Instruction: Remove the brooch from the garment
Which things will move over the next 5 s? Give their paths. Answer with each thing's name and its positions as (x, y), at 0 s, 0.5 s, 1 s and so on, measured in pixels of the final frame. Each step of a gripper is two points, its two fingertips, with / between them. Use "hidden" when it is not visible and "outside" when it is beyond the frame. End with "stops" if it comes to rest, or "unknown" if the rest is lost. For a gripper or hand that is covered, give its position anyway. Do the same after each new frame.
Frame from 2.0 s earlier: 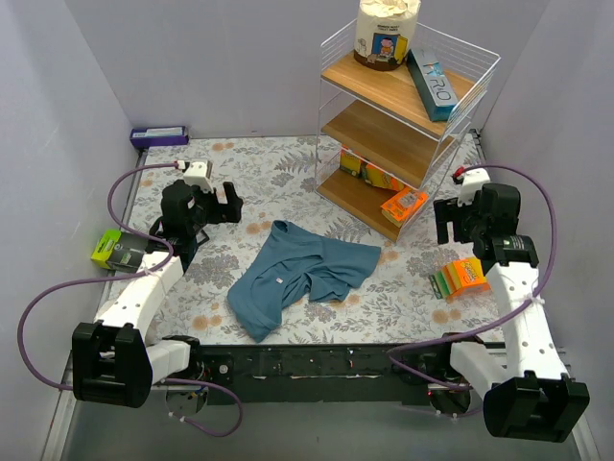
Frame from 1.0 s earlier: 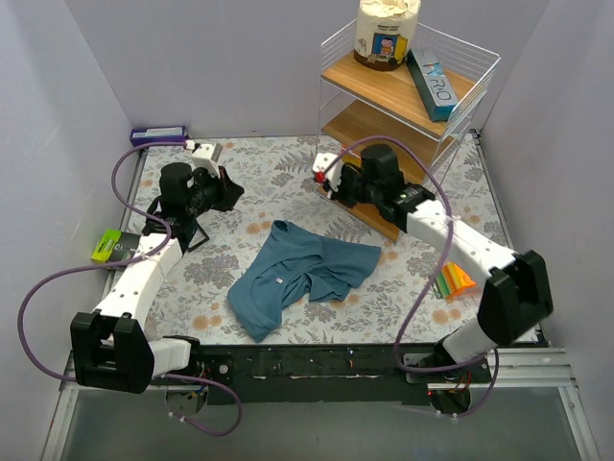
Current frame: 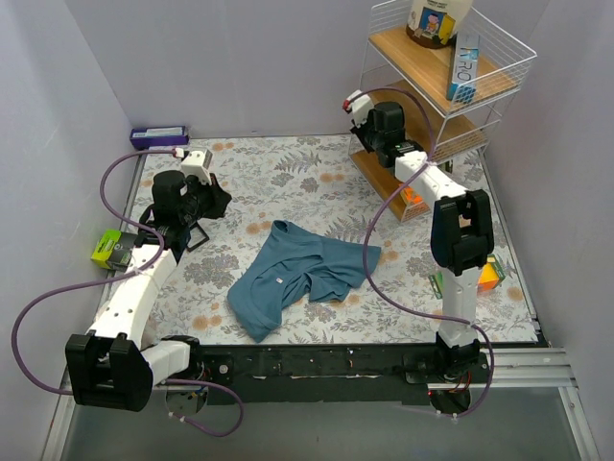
white wire shelf rack with wooden shelves: (438, 109) (452, 104) stops
robot's left gripper: (229, 195)/(231, 196) (232, 204)/(237, 205) (253, 217)/(274, 232) (311, 230)/(321, 238) (318, 235)/(329, 243) (319, 242)/(326, 247) (320, 243)/(325, 246) (316, 222)/(317, 222) (288, 208)/(289, 209) (268, 223)/(269, 224) (267, 223)/(268, 224)
robot's right gripper: (366, 133)/(366, 133) (392, 132)/(392, 132) (380, 182)/(384, 176) (380, 233)/(384, 224) (382, 233)/(387, 224) (381, 236)/(386, 227) (380, 236)/(385, 228) (377, 244)/(381, 233) (368, 251)/(370, 239) (369, 255)/(372, 243) (369, 259)/(371, 244)

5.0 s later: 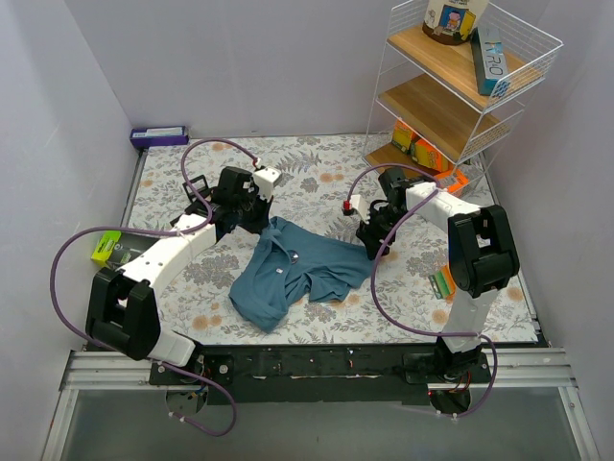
teal garment: (296, 270) (296, 269) (314, 240) (317, 238) (312, 249) (313, 249) (314, 249) (314, 248) (314, 248) (316, 198) (318, 198)
round blue brooch: hidden hidden (296, 222) hidden hidden hidden hidden hidden hidden hidden (279, 199)
round multicoloured brooch: (293, 256) (291, 256) (305, 227) hidden hidden hidden hidden hidden hidden hidden (296, 196)
robot's left gripper: (267, 223)/(268, 224) (256, 221)/(258, 222) (237, 190)/(239, 191) (232, 202)/(234, 203) (263, 234)/(275, 254) (307, 263)/(310, 273) (310, 275)/(311, 284) (310, 283)/(311, 295) (295, 264)/(296, 266) (255, 170)/(257, 172) (239, 165)/(241, 168)
robot's right gripper: (369, 259)/(372, 244) (372, 252)/(374, 245) (379, 210)/(379, 210) (390, 195)/(390, 195) (390, 250)/(390, 250) (375, 232)/(375, 232) (369, 229)/(369, 229) (368, 229)/(368, 229) (373, 221)/(373, 221) (384, 141)/(384, 141) (426, 145)/(426, 145)

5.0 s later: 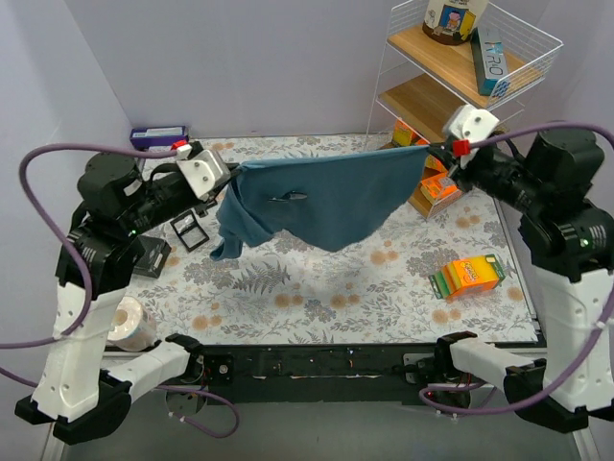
teal garment: (319, 198) (328, 251) (333, 282) (326, 264) (326, 263) (326, 263) (326, 263) (326, 263) (325, 262) stops
round blue brooch: (279, 199) (291, 240) (299, 260) (297, 242) (297, 241) (297, 241) hidden hidden (297, 241) stops
round multicoloured brooch: (296, 196) (306, 236) (313, 256) (310, 238) (310, 237) (310, 237) (310, 237) hidden (310, 237) stops
robot's left gripper: (239, 166)/(241, 169) (257, 211)/(258, 214) (282, 239)/(283, 240) (276, 199)/(288, 208) (282, 231)/(294, 252) (293, 261)/(300, 277) (292, 258)/(296, 268) (292, 264)/(293, 266) (263, 227)/(265, 228) (231, 202)/(234, 204) (246, 203)/(262, 211)
robot's right gripper: (427, 146)/(427, 146) (421, 192)/(421, 192) (386, 216)/(386, 216) (375, 193)/(377, 191) (380, 214)/(385, 208) (383, 252)/(386, 247) (382, 252)/(385, 247) (382, 253)/(385, 248) (382, 250)/(384, 245) (379, 247)/(381, 243) (338, 229)/(339, 224)

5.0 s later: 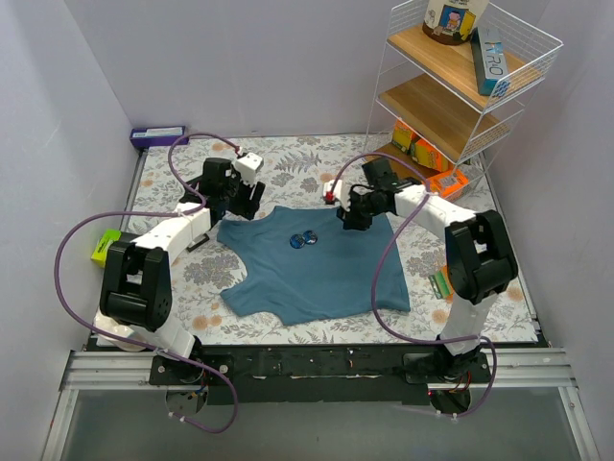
round multicoloured brooch: (310, 237) (310, 237) hidden hidden hidden hidden hidden hidden hidden hidden (320, 248)
robot's left gripper: (242, 198)/(259, 207) (267, 239)/(281, 241) (267, 240)/(281, 240) (263, 242)/(276, 239) (263, 244)/(276, 241) (265, 246)/(277, 242) (266, 247)/(277, 243) (266, 249)/(278, 245) (268, 249)/(278, 246) (270, 247)/(280, 247) (280, 250)/(288, 254)
robot's right gripper: (343, 229)/(343, 223) (317, 234)/(315, 227) (311, 244)/(307, 235) (304, 250)/(300, 241) (300, 243)/(296, 235) (295, 237)/(293, 233) (291, 242)/(290, 238) (289, 236)/(289, 236) (289, 224)/(289, 224) (301, 239)/(301, 239) (303, 246)/(303, 245)

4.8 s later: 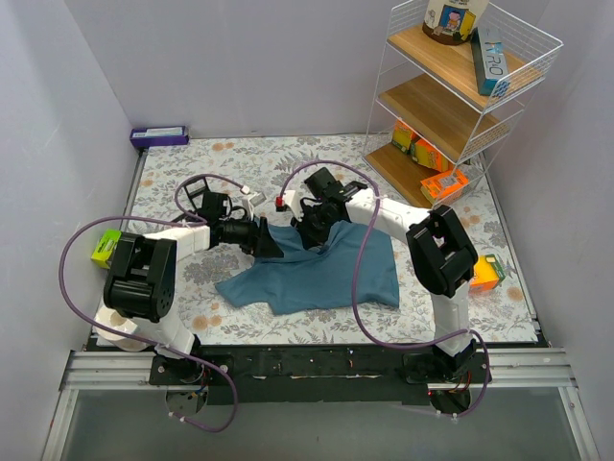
robot's left gripper: (276, 251)/(284, 254) (277, 248)/(286, 253) (276, 248)/(285, 252) (277, 246)/(286, 250) (282, 245)/(291, 250) (297, 239)/(304, 248) (293, 244)/(303, 252) (296, 213)/(305, 228) (333, 230)/(332, 247) (330, 227)/(329, 242) (326, 233)/(325, 244)
robot's right gripper: (305, 247)/(305, 247) (304, 248)/(306, 243) (310, 244)/(312, 238) (313, 248)/(314, 242) (314, 245)/(314, 245) (317, 241)/(317, 241) (323, 239)/(324, 235) (354, 206)/(358, 200) (395, 210)/(402, 206) (403, 222)/(410, 218) (404, 221)/(410, 218)

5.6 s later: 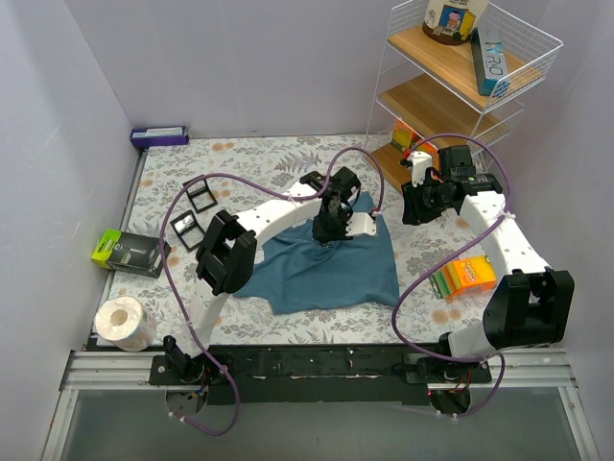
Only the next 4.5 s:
round blue brooch: hidden (285, 249) (298, 243) (308, 236) hidden (310, 246) (316, 245) (321, 245) stops
robot's left gripper: (325, 239)/(324, 244) (312, 243)/(313, 244) (303, 243)/(304, 244) (303, 230)/(304, 231) (306, 239)/(307, 240) (307, 243)/(309, 243) (315, 242)/(316, 243) stops
robot's right gripper: (403, 221)/(409, 218) (393, 219)/(397, 217) (347, 225)/(351, 222) (321, 234)/(324, 233) (309, 248)/(313, 247) (311, 238)/(315, 237) (323, 218)/(324, 213) (324, 238)/(324, 234) (322, 243)/(322, 239) (321, 245)/(321, 243)

